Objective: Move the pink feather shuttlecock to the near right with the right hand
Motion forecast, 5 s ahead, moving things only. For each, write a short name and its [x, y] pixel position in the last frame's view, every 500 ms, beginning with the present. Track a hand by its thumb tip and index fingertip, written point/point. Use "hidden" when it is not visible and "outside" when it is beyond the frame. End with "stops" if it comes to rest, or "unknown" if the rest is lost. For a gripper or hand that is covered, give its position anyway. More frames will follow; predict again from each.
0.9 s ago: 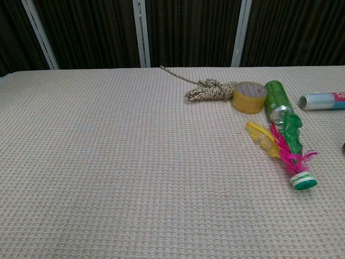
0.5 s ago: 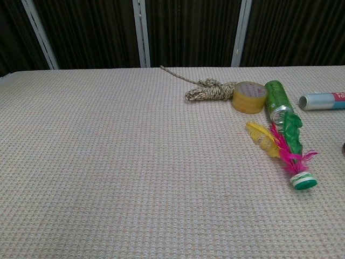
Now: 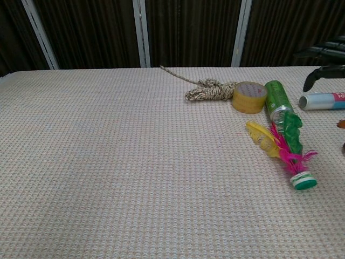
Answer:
pink feather shuttlecock: [286, 150] [286, 150] [286, 150] [293, 152] [320, 155] hidden [343, 173] [344, 199] [344, 211] [344, 215] [344, 215]
right robot hand: [337, 125]/[305, 90] [314, 151]/[282, 130] [304, 148]/[278, 134] [301, 143]/[285, 133] [305, 137]/[300, 129] outside outside outside outside outside outside

